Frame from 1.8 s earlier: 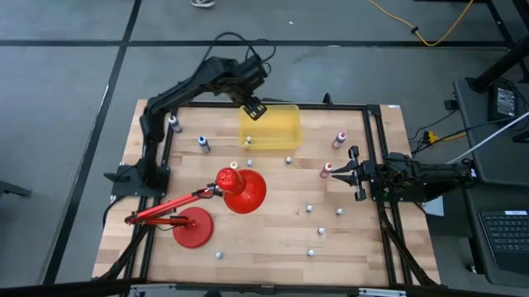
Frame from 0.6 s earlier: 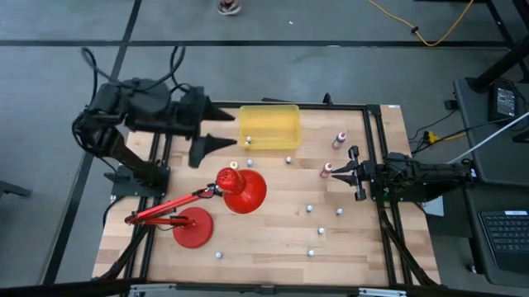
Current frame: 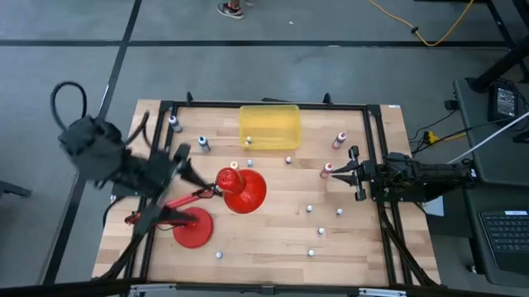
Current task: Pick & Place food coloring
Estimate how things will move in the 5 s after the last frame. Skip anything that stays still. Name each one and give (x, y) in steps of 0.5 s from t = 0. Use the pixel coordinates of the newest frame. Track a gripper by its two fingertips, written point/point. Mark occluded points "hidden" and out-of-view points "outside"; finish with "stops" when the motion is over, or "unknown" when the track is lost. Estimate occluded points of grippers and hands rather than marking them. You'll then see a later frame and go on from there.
robot's left gripper: (211, 192)/(199, 219) (195, 247)/(183, 276) (206, 267)/(201, 294) (204, 251)/(205, 274) (208, 250)/(209, 272) (209, 250)/(211, 270) (209, 248)/(211, 267) (213, 246)/(216, 264) (215, 246)/(218, 264) (219, 245)/(222, 262) (219, 244)/(222, 262)

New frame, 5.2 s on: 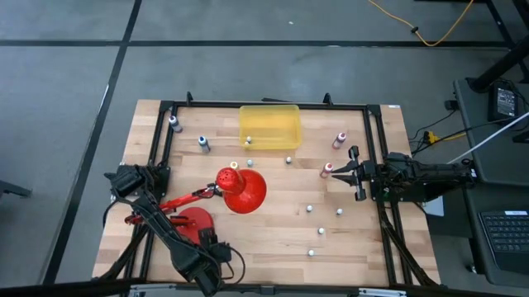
small white-capped food coloring bottle: hidden hidden hidden hidden hidden (175, 237) (178, 163) (190, 85) (227, 82) (255, 95) hidden
robot's left gripper: (220, 246)/(222, 263) (221, 250)/(222, 259) (221, 253)/(222, 255) (213, 258)/(213, 261) (189, 264)/(188, 267) (170, 247)/(168, 251) (181, 157)/(180, 160) (185, 76)/(187, 78) (227, 80)/(229, 82) (258, 94)/(259, 96) (269, 104)/(270, 106)

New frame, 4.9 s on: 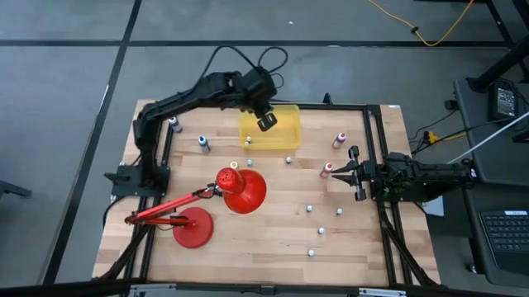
robot's left gripper: (268, 104)/(270, 106) (261, 110)/(262, 112) (258, 116)/(259, 117) (256, 122)/(257, 124) (251, 127)/(253, 129) (248, 132)/(250, 133) (247, 132)/(251, 135) (249, 122)/(253, 125) (253, 118)/(258, 122) (259, 138)/(261, 149) (261, 159)/(260, 170)

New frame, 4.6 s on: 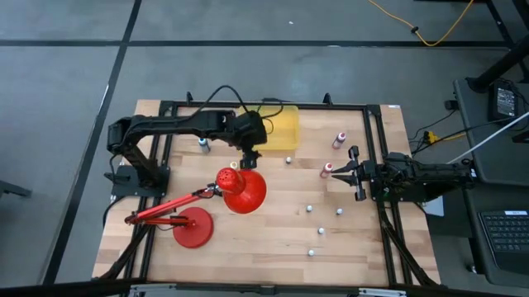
robot's left gripper: (261, 143)/(262, 155) (260, 162)/(258, 173) (262, 176)/(259, 187) (261, 186)/(258, 196) (261, 187)/(258, 197) (259, 190)/(258, 195) (259, 188)/(259, 190) (262, 168)/(261, 170) (255, 131)/(256, 133) (257, 129)/(257, 130) (255, 136)/(255, 138)

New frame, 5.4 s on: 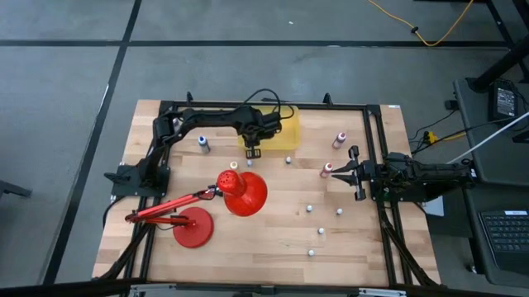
robot's left gripper: (253, 139)/(253, 141) (254, 140)/(255, 141) (253, 140)/(253, 142) (258, 135)/(258, 141) (269, 145)/(268, 153) (264, 149)/(259, 156) (257, 156)/(253, 162) (253, 158)/(250, 164) (253, 157)/(251, 164) (252, 157)/(250, 164) (252, 162)/(251, 167)

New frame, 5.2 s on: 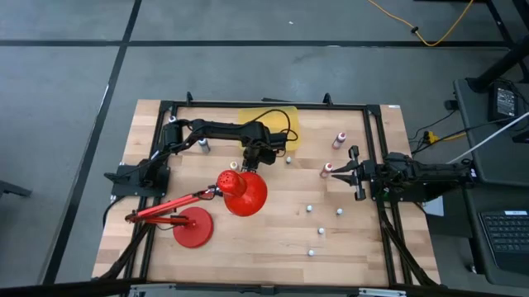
robot's left gripper: (252, 163)/(251, 166) (252, 163)/(251, 165) (255, 158)/(255, 160) (262, 145)/(262, 147) (260, 129)/(260, 132) (257, 134)/(257, 136) (255, 135)/(255, 137) (259, 124)/(260, 130) (243, 93)/(252, 104) (209, 79)/(223, 87) (180, 97)/(196, 99)

